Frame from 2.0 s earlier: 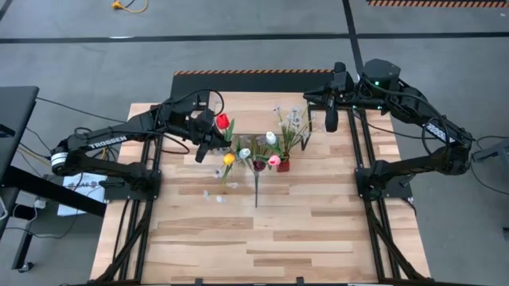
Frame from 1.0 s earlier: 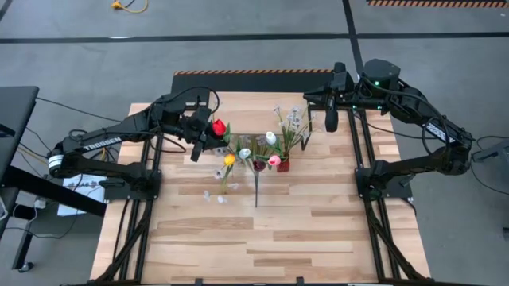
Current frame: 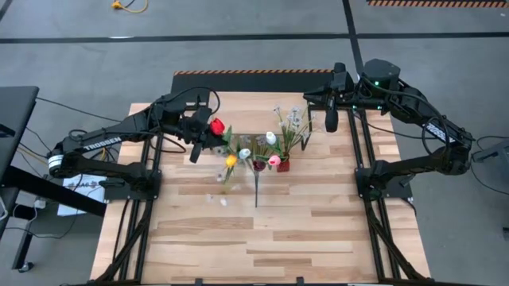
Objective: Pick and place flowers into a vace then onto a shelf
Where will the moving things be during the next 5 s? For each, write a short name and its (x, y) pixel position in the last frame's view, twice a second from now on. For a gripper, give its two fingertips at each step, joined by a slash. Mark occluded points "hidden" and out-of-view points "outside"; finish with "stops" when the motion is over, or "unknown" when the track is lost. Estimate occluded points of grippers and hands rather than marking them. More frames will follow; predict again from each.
red tulip: (223, 134) (226, 135) (229, 136) (231, 138) (233, 139) stops
robot's left gripper: (228, 142)/(228, 143) (231, 144)/(231, 145) (234, 146)/(234, 146) (235, 144)/(235, 145) (234, 140)/(233, 145) (226, 135)/(225, 143) (207, 122)/(205, 131) (181, 122)/(179, 132) (180, 130)/(176, 140) (180, 129)/(177, 138) (179, 133)/(175, 141)
robot's right gripper: (303, 96)/(303, 95) (303, 96)/(303, 95) (303, 96)/(303, 95) (303, 97)/(303, 95) (303, 97)/(303, 95) (303, 97)/(303, 95) (303, 94)/(304, 93) (301, 111)/(303, 109) (283, 173)/(286, 167) (269, 219)/(276, 214) (250, 219)/(258, 218)

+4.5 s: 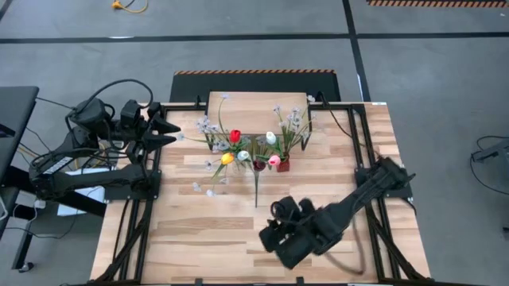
bunch of pale blue flowers: (256, 159) (256, 159) (256, 159) (256, 159) (256, 159) (256, 159) (256, 159) (256, 161) (256, 171) (256, 193) (237, 208)
robot's right gripper: (269, 219)/(276, 214) (250, 219)/(258, 218) (252, 212)/(259, 211) (251, 201)/(258, 200) (252, 201)/(258, 199) (254, 205)/(260, 204) (260, 206)/(261, 206) (262, 210)/(262, 210) (260, 227)/(260, 227) (263, 254)/(263, 254) (258, 268)/(258, 268)

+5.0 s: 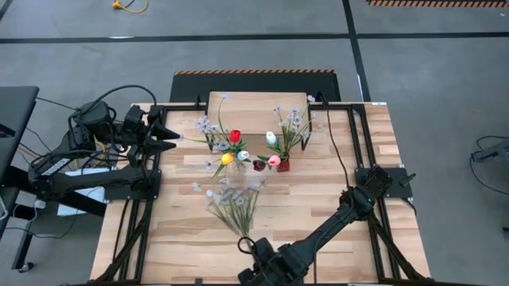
bunch of pale blue flowers: (237, 208) (236, 208) (235, 208) (237, 207) (240, 206) (256, 203) (265, 201) (266, 201) (266, 201) (265, 202) (256, 212)
robot's right gripper: (258, 268)/(258, 268) (261, 261)/(262, 261) (244, 247)/(253, 243) (242, 252)/(250, 248) (255, 252)/(259, 251) (271, 245)/(271, 245) (283, 244)/(284, 244) (281, 250)/(283, 248) (279, 248)/(289, 240) (283, 249)/(289, 245) (288, 251)/(288, 251)

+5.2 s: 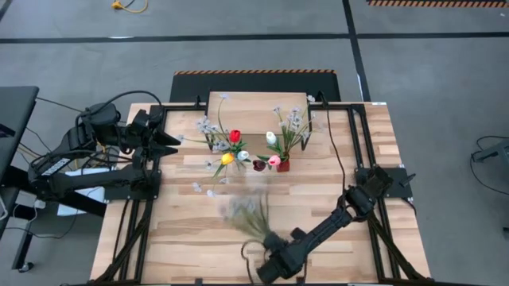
bunch of pale blue flowers: (251, 218) (238, 255) (220, 232) (189, 213) (184, 174) (180, 140) (176, 128) (177, 124) (174, 118) (190, 117) (205, 116)
robot's left gripper: (181, 143)/(179, 150) (181, 142)/(179, 149) (182, 140)/(179, 147) (181, 134)/(178, 142) (179, 130)/(171, 139) (200, 131)/(190, 142) (215, 140)/(203, 150) (219, 144)/(212, 151) (209, 148)/(209, 148) (216, 133)/(216, 133) (219, 137)/(219, 137)
robot's right gripper: (286, 254)/(287, 254) (287, 265)/(287, 265) (285, 253)/(285, 253) (253, 218)/(253, 218) (227, 196)/(227, 196) (222, 175)/(222, 175) (221, 169)/(221, 169) (222, 169)/(222, 168) (222, 169)/(220, 164) (223, 149)/(223, 141) (220, 144)/(220, 134)

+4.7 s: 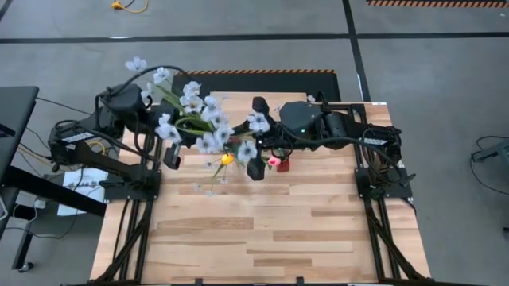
bunch of pale blue flowers: (199, 117) (208, 115) (218, 114) (218, 119) (241, 104) (278, 75) (308, 97) (338, 119) (339, 130) (335, 127) (318, 141)
robot's left gripper: (219, 134)/(219, 134) (220, 137)/(220, 137) (233, 142)/(233, 142) (232, 143)/(232, 144) (233, 137)/(230, 151) (203, 123)/(199, 141) (170, 126)/(163, 147) (165, 127)/(157, 147) (170, 127)/(163, 147) (172, 122)/(166, 142) (172, 121)/(167, 141)
robot's right gripper: (223, 144)/(224, 135) (218, 143)/(219, 133) (217, 137)/(218, 128) (219, 131)/(219, 131) (220, 126)/(220, 126) (260, 95)/(260, 95) (304, 111)/(304, 111) (321, 129)/(321, 129) (320, 143)/(320, 143) (319, 139)/(319, 139) (302, 149)/(302, 149)

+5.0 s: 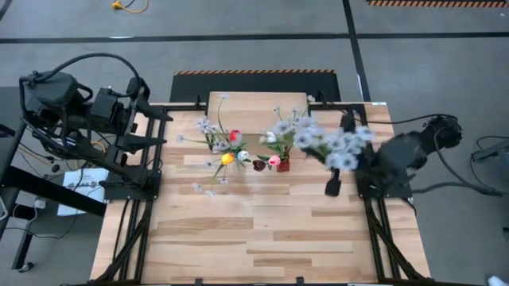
bunch of pale blue flowers: (318, 141) (342, 131) (354, 125) (341, 127) (327, 130) (321, 128) (309, 128) (300, 131) (296, 133) (293, 135) (290, 137)
robot's left gripper: (172, 121)/(167, 141) (172, 118)/(167, 138) (178, 114)/(175, 134) (173, 109)/(170, 129) (162, 108)/(161, 125) (168, 118)/(168, 134) stops
robot's right gripper: (302, 149)/(302, 149) (335, 110)/(335, 110) (332, 130)/(332, 130) (318, 135)/(318, 135) (304, 139)/(304, 139) (303, 137)/(303, 137) (294, 136)/(294, 136) (290, 139)/(290, 139) (287, 143)/(287, 143) (282, 149)/(282, 149) (282, 150)/(282, 150)

